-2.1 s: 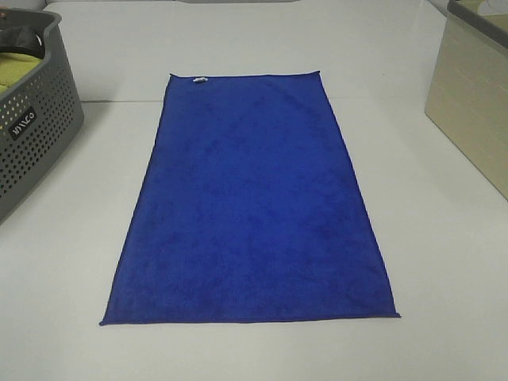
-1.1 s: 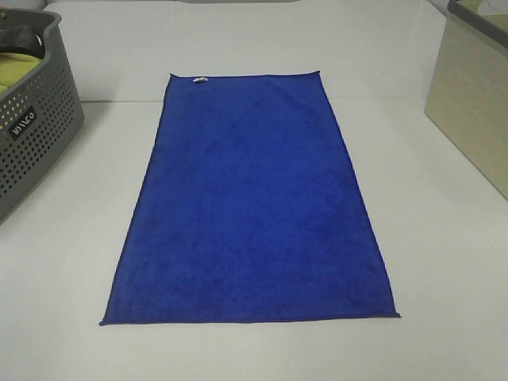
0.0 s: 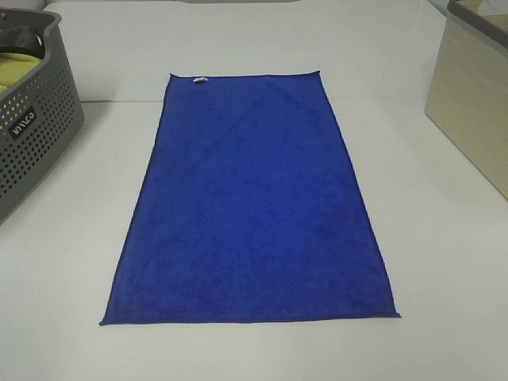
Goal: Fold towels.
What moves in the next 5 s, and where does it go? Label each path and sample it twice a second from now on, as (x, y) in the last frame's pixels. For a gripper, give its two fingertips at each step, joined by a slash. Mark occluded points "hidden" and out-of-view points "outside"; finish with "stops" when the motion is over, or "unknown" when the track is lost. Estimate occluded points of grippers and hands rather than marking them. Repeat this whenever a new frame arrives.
left gripper: outside outside outside outside outside outside (87, 237)/(40, 266) (110, 263)/(67, 291) (130, 262)/(94, 292) (153, 268)/(117, 296) (159, 276)/(133, 292)
right gripper: outside outside outside outside outside outside (447, 230)/(506, 232) (411, 230)/(458, 253) (388, 247)/(430, 274) (360, 261)/(398, 289) (354, 275)/(378, 294)

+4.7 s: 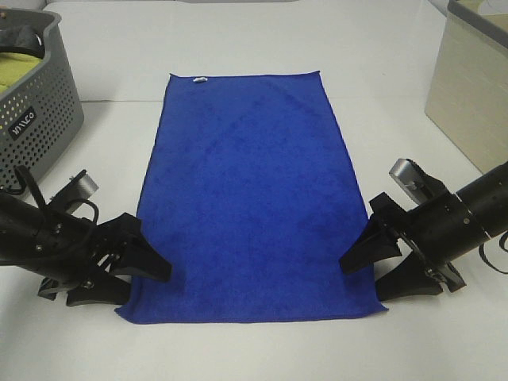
blue towel: (249, 205) (250, 201) (250, 228) (249, 221) (248, 181) (248, 155) (247, 133) (242, 136) (246, 144) stops
left gripper: (170, 273)/(128, 295) (150, 278)/(137, 289) (121, 324)/(117, 332) (119, 290)/(116, 298) (137, 189)/(135, 195) (156, 125)/(153, 130) (166, 71)/(164, 76) (169, 78)/(165, 84) (175, 86)/(166, 94) (186, 89)/(168, 94) (176, 131)/(142, 146)
right gripper: (341, 266)/(378, 293) (366, 284)/(378, 295) (389, 330)/(393, 338) (391, 283)/(395, 292) (379, 165)/(382, 172) (359, 111)/(362, 117) (343, 71)/(345, 76) (326, 83)/(329, 88) (326, 92)/(329, 97) (321, 99)/(358, 104) (332, 118)/(373, 127)

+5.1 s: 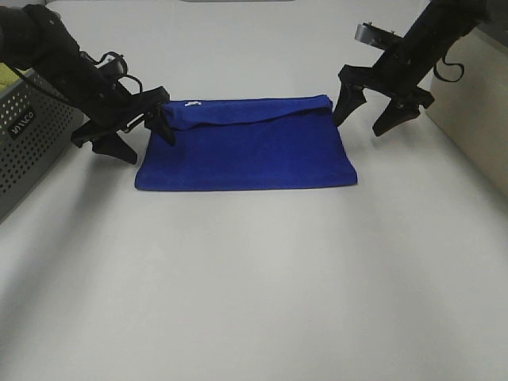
blue towel: (246, 146) (246, 146) (245, 146) (245, 152) (254, 177) (251, 218) (247, 216) (243, 192) stops
left gripper: (173, 143)/(135, 161) (173, 161)/(131, 177) (180, 169)/(146, 177) (157, 181)/(152, 183) (151, 198)/(145, 199) (127, 250)/(122, 251) (130, 236)/(124, 237) (145, 176)/(135, 179) (163, 166)/(130, 173) (172, 162)/(118, 171) (172, 181)/(123, 190)
right gripper: (336, 124)/(376, 133) (329, 159)/(367, 175) (329, 167)/(353, 177) (342, 182)/(346, 185) (364, 220)/(369, 223) (384, 268)/(389, 271) (379, 236)/(384, 240) (355, 165)/(363, 170) (339, 165)/(366, 178) (325, 165)/(369, 184) (327, 166)/(373, 183)

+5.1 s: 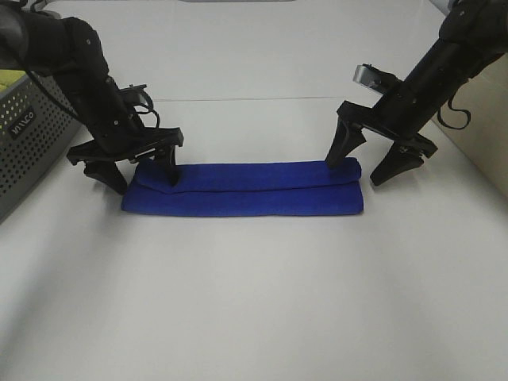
blue towel: (244, 189) (224, 190) (206, 183) (237, 179) (249, 184) (252, 185) stops
left gripper: (173, 183)/(125, 193) (145, 187)/(137, 189) (154, 139)/(149, 140) (244, 123)/(230, 129) (296, 143)/(257, 161) (258, 106)/(213, 124) (198, 71)/(152, 87) (191, 75)/(146, 89) (191, 75)/(146, 89) (166, 60)/(115, 68) (141, 44)/(85, 47)
right gripper: (328, 166)/(374, 183) (329, 167)/(375, 184) (329, 167)/(375, 184) (329, 168)/(375, 185) (329, 169)/(375, 186) (287, 130)/(327, 156) (211, 90)/(248, 128) (218, 143)/(253, 172) (254, 142)/(287, 171) (292, 121)/(333, 140) (330, 99)/(379, 110)

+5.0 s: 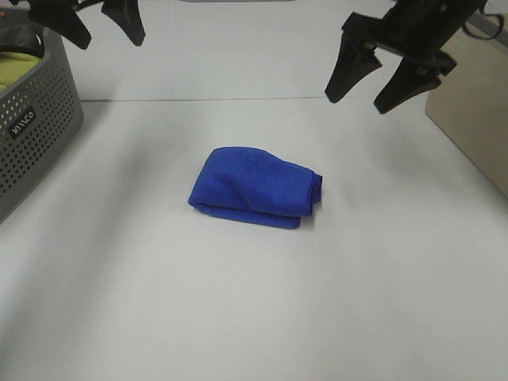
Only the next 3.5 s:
right gripper: (330, 99)/(379, 110) (414, 13)/(479, 19) outside outside outside outside outside outside

